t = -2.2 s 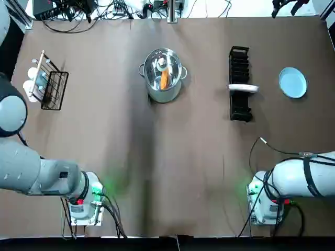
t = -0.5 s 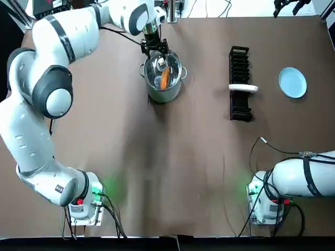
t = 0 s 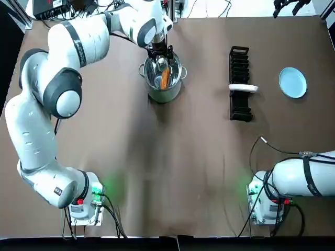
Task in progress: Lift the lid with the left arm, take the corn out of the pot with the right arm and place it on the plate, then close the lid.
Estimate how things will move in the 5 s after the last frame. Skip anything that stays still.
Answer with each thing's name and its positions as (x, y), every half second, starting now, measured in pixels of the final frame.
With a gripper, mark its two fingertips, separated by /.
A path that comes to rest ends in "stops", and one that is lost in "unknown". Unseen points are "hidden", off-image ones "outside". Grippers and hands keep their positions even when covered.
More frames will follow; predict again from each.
glass pot lid: (163, 69) (163, 69) (163, 69) (163, 69) (162, 68) (156, 62) (139, 48) (110, 40) (97, 37) stops
left gripper: (154, 63)/(171, 64) (155, 64)/(169, 64) (157, 64)/(168, 65) (158, 65)/(166, 65) (157, 64)/(166, 64) (152, 58)/(160, 58) (135, 42)/(143, 41) (105, 34)/(114, 33) (92, 30)/(101, 30) stops
right gripper: (275, 18)/(294, 16) (272, 19)/(292, 17) (253, 28)/(271, 24) (232, 36)/(249, 32) (213, 42)/(230, 41) (199, 46)/(216, 45) (183, 47)/(198, 48) (161, 61)/(176, 63) (157, 71)/(172, 73) (157, 76)/(171, 78) (159, 78)/(170, 80)

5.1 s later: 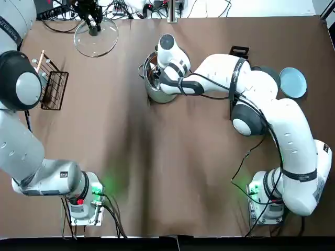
glass pot lid: (96, 37) (99, 39) (100, 39) (124, 48) (148, 57) (160, 65) (163, 69) stops
orange corn cob: hidden hidden (163, 58) (203, 47) (243, 37) (278, 42) (294, 61) (294, 75) (292, 77) stops
left gripper: (91, 30)/(99, 30) (94, 32)/(102, 31) (94, 32)/(103, 31) (118, 41)/(127, 41) (143, 51)/(151, 51) (156, 60)/(164, 59) (159, 64)/(167, 64) (158, 65)/(167, 64) (158, 65)/(167, 64) (149, 60)/(160, 60) (124, 44)/(138, 45)
right gripper: (159, 78)/(170, 80) (160, 74)/(169, 76) (159, 57)/(168, 59) (199, 49)/(207, 46) (239, 41)/(246, 33) (274, 47)/(280, 38) (290, 67)/(297, 58) (291, 80)/(298, 71) (290, 82)/(296, 73) (286, 75)/(293, 68) (276, 52)/(286, 47)

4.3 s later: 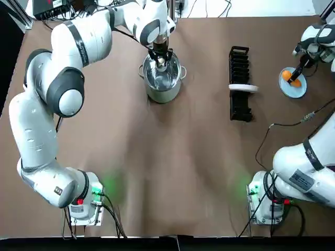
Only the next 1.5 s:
left gripper: (158, 65)/(167, 64) (133, 49)/(145, 50) (108, 34)/(123, 36) (85, 19)/(102, 22)
right gripper: (289, 83)/(295, 75) (279, 60)/(288, 54) (270, 37)/(282, 32) (261, 15)/(276, 13)

